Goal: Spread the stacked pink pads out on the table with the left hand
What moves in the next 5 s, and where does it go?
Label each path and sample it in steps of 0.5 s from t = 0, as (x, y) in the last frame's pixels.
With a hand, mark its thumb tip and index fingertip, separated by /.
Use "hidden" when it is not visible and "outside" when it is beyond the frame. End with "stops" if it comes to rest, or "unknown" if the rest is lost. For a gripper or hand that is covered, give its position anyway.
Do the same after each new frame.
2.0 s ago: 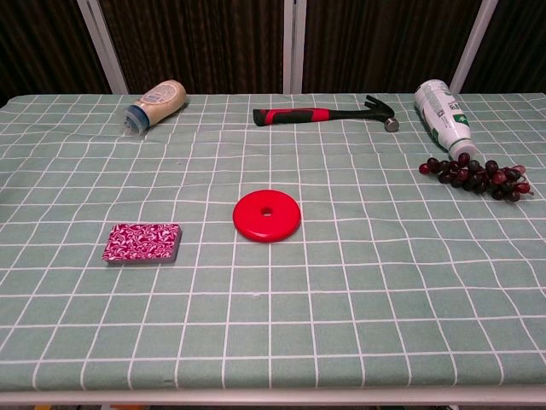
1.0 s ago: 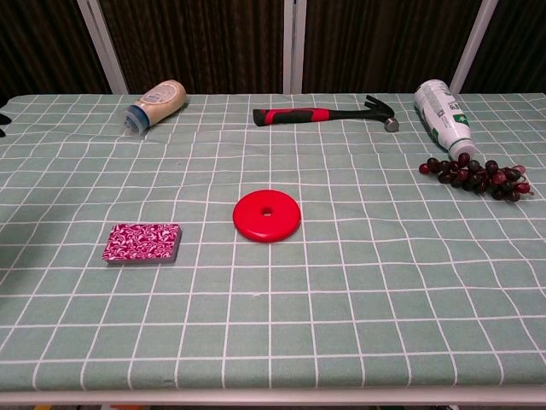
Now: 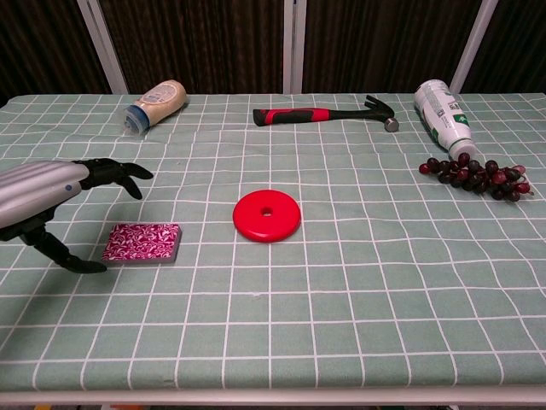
pink patterned pad of cards: (142, 243) (142, 243) (142, 243) (142, 243) (142, 242) (142, 239) (133, 217) (113, 181) (104, 187) (108, 196) (108, 196)
left robot hand: (107, 268)/(141, 198) (124, 266)/(150, 209) (134, 263)/(153, 217) (137, 262)/(154, 220) (140, 262)/(152, 224) (142, 259)/(152, 221) (132, 238)/(142, 201) (114, 200)/(119, 167) (105, 202)/(111, 169) (109, 211)/(124, 168) (117, 253)/(135, 207)

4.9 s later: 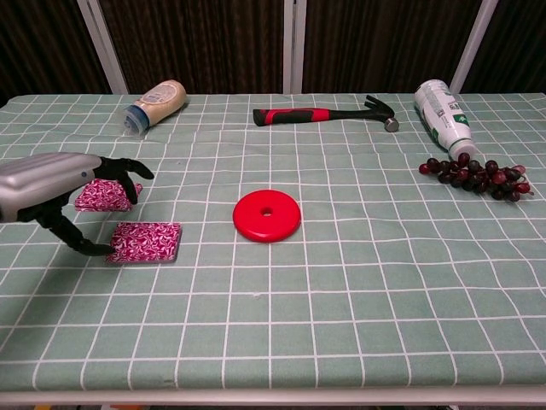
pink patterned pad of cards: (143, 243) (143, 243) (143, 243) (143, 243) (145, 242) (144, 242) (146, 238) (150, 225) (185, 185) (201, 184) (201, 181)
left robot hand: (115, 249)/(135, 203) (125, 269)/(137, 220) (136, 268)/(149, 220) (140, 265)/(149, 221) (141, 260)/(147, 222) (142, 260)/(144, 223) (144, 257)/(145, 222) (148, 243)/(148, 208) (183, 203)/(182, 172) (200, 193)/(202, 163) (177, 189)/(185, 138)

